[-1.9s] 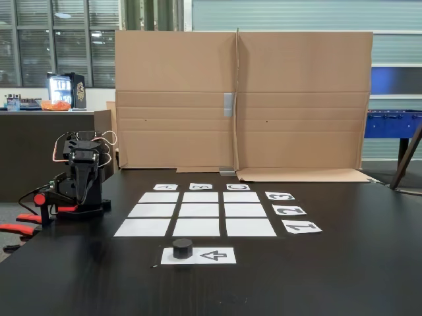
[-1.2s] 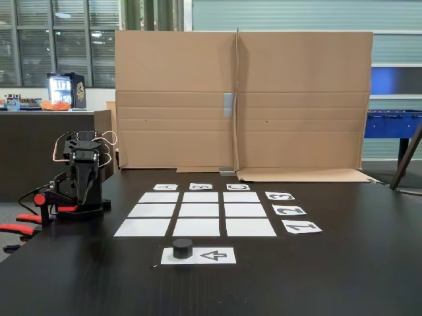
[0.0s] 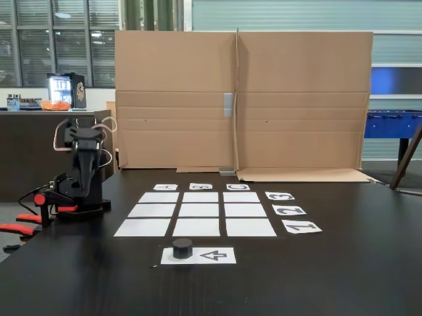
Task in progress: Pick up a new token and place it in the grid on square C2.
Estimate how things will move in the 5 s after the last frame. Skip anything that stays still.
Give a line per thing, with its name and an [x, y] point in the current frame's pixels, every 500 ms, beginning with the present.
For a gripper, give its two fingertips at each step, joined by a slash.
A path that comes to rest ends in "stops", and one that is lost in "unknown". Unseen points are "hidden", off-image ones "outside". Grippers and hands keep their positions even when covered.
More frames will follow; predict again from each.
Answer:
gripper: [84, 194]/[84, 189] [93, 183]/[96, 173] [101, 174]/[109, 163] [110, 186]/[123, 179] [129, 205]/[147, 200] [157, 226]/[181, 225] [165, 222]/[191, 224] [163, 226]/[189, 233] [168, 233]/[196, 242] [170, 241]/[198, 252] [171, 245]/[199, 257]

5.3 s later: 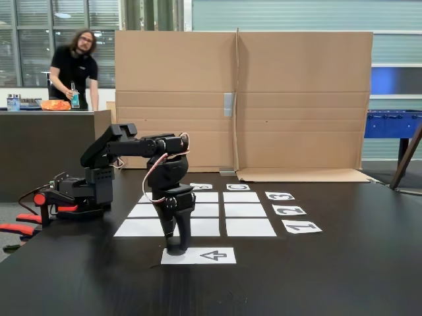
black round token: [176, 246] [176, 246] [179, 229] [185, 210] [196, 196] [208, 187] [218, 191] [228, 196] [233, 198] [237, 201] [242, 205]
gripper: [172, 247]/[183, 252] [172, 248]/[182, 252] [175, 231]/[185, 233] [180, 213]/[190, 215] [190, 197]/[202, 197] [203, 188]/[215, 188] [212, 193]/[224, 193] [222, 198]/[233, 197] [228, 200]/[239, 199] [232, 204]/[243, 202] [234, 204]/[246, 202]

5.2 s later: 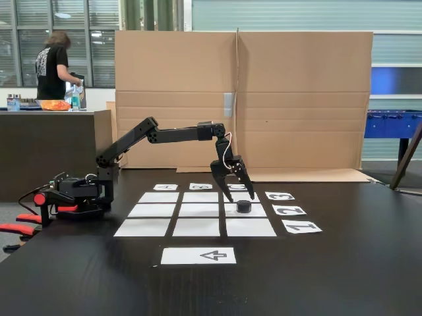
gripper: [234, 204]/[251, 201] [233, 206]/[254, 203] [235, 194]/[257, 187] [232, 167]/[252, 152] [195, 137]/[210, 112] [129, 132]/[130, 127] [90, 151]/[90, 151] [72, 177]/[72, 177] [69, 192]/[69, 192] [70, 200]/[70, 200] [76, 206]/[76, 206]

